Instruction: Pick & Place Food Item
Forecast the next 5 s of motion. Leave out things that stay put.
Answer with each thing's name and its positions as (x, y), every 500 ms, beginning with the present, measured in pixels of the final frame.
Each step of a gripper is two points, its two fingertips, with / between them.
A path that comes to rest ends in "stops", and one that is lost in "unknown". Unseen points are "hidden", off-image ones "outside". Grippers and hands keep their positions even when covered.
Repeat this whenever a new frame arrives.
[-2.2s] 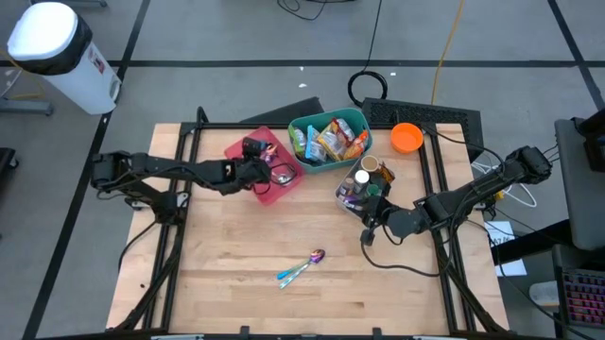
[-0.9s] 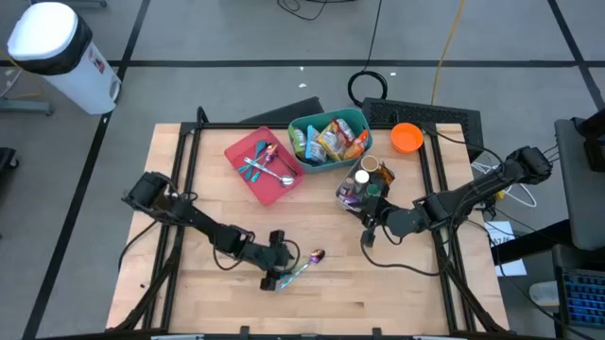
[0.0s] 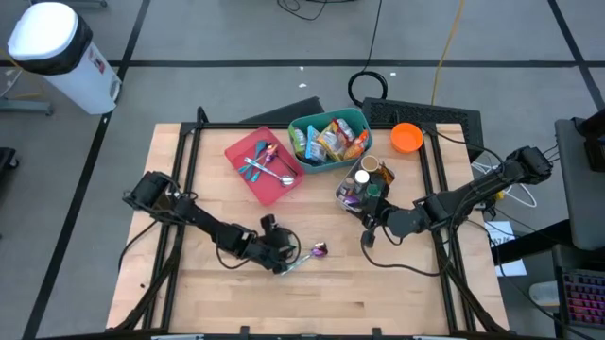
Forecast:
iridescent purple spoon with teal handle: (301, 254) (301, 247) (301, 248) (302, 248) (302, 248) (303, 228) (294, 207) (278, 189) (266, 174) stops
robot's left gripper: (285, 233)/(289, 246) (298, 238)/(298, 252) (311, 237)/(309, 251) (310, 240)/(307, 253) (307, 249)/(307, 249) (312, 237)/(312, 237) (303, 183)/(303, 183) (274, 155)/(274, 156) (263, 155)/(265, 156) (258, 154)/(266, 156) (288, 174)/(292, 183)

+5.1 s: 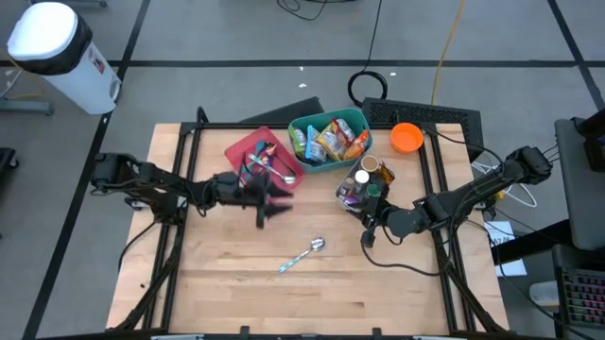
silver spoon with pale blue patterned handle: (302, 255) (302, 255) (302, 255) (303, 255) (304, 253) (304, 248) (309, 236) (277, 184) (265, 176) (258, 174) (255, 174)
robot's left gripper: (293, 189)/(293, 201) (308, 233)/(304, 253) (327, 237)/(323, 256) (319, 233)/(318, 249) (318, 235)/(317, 243) (321, 238)/(321, 238) (332, 227)/(332, 227) (287, 176)/(287, 177) (263, 150)/(263, 151) (250, 149)/(251, 150) (242, 149)/(244, 149)

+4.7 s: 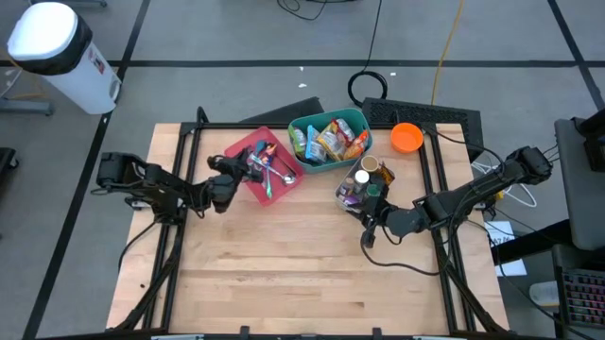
robot's left gripper: (247, 149)/(248, 150) (241, 149)/(245, 149) (264, 158)/(270, 162) (285, 173)/(287, 178) (280, 188)/(279, 196) (274, 179)/(274, 186) (252, 171)/(253, 178) (223, 169)/(224, 176) (230, 169)/(231, 176) stops
robot's right gripper: (347, 210)/(348, 206) (347, 210)/(348, 206) (347, 210)/(348, 206) (347, 210)/(348, 206) (347, 210)/(348, 206) (347, 210)/(348, 207) (347, 212)/(348, 208) (347, 212)/(348, 208) (347, 212)/(348, 208) (349, 217)/(350, 213) (371, 247)/(370, 243)

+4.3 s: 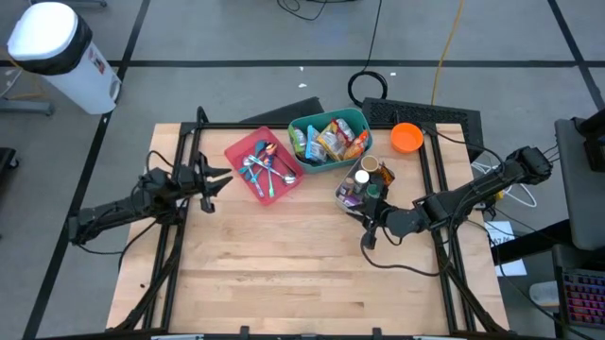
robot's right gripper: (347, 212)/(348, 208) (363, 234)/(362, 230) (384, 244)/(382, 240) (403, 232)/(401, 228) (413, 225)/(411, 221) (418, 215)/(415, 211) (404, 203)/(402, 199) (403, 222)/(401, 218) (396, 240)/(394, 236) (392, 243)/(390, 240) (392, 243)/(390, 240)

